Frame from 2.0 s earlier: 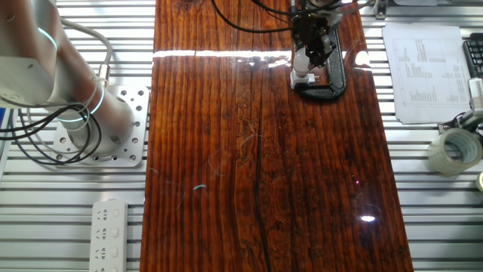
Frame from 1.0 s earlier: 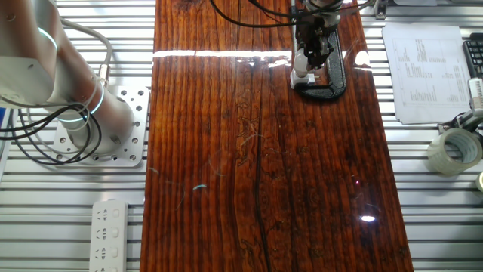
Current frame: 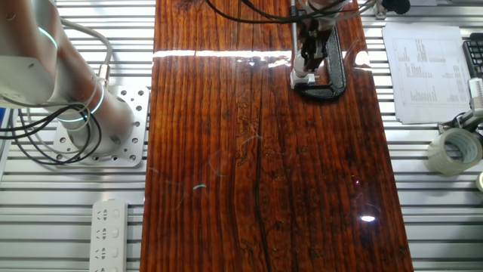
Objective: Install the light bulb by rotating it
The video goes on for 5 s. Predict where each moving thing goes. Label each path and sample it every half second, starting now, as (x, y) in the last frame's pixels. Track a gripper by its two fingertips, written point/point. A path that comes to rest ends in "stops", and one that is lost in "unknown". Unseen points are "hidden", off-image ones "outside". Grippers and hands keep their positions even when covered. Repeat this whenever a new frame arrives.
gripper: (304, 53)/(306, 68) (305, 53)/(305, 68) (306, 53)/(305, 68) (307, 53)/(304, 68) (307, 53)/(304, 68) (307, 53)/(304, 68) (308, 51)/(304, 71) (308, 47)/(307, 74) (308, 38)/(318, 65) (303, 33)/(325, 56) (299, 33)/(328, 47)

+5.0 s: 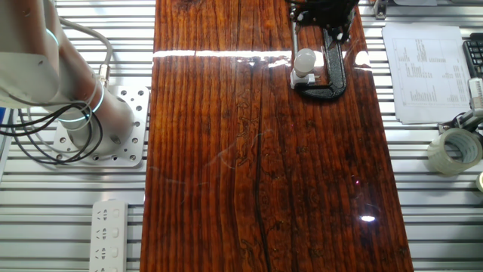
gripper: (299, 33)/(328, 47) (295, 39)/(327, 44) (292, 46)/(322, 45) (289, 53)/(318, 48) (287, 57)/(316, 51) (290, 60)/(312, 55) (291, 62)/(312, 56) (293, 62)/(314, 56) stops

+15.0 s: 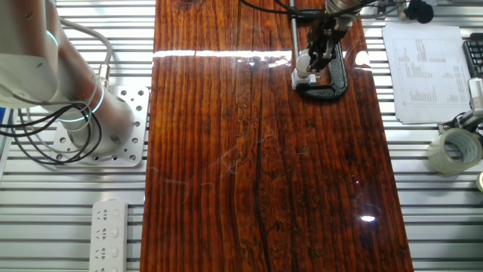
gripper: (309, 54)/(310, 69) (310, 54)/(309, 69) (311, 54)/(308, 68) (311, 54)/(307, 69) (311, 54)/(307, 69) (310, 55)/(308, 70) (310, 54)/(309, 75) (309, 49)/(312, 77) (306, 40)/(319, 74) (299, 40)/(324, 68) (293, 47)/(326, 67)

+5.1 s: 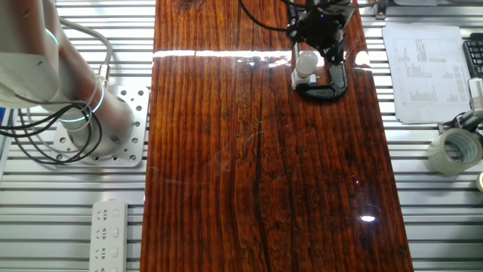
gripper: (292, 49)/(326, 68) (288, 60)/(324, 73) (291, 63)/(321, 72) (292, 64)/(321, 73) (292, 63)/(321, 73) (293, 61)/(321, 71) (296, 62)/(318, 71) stops

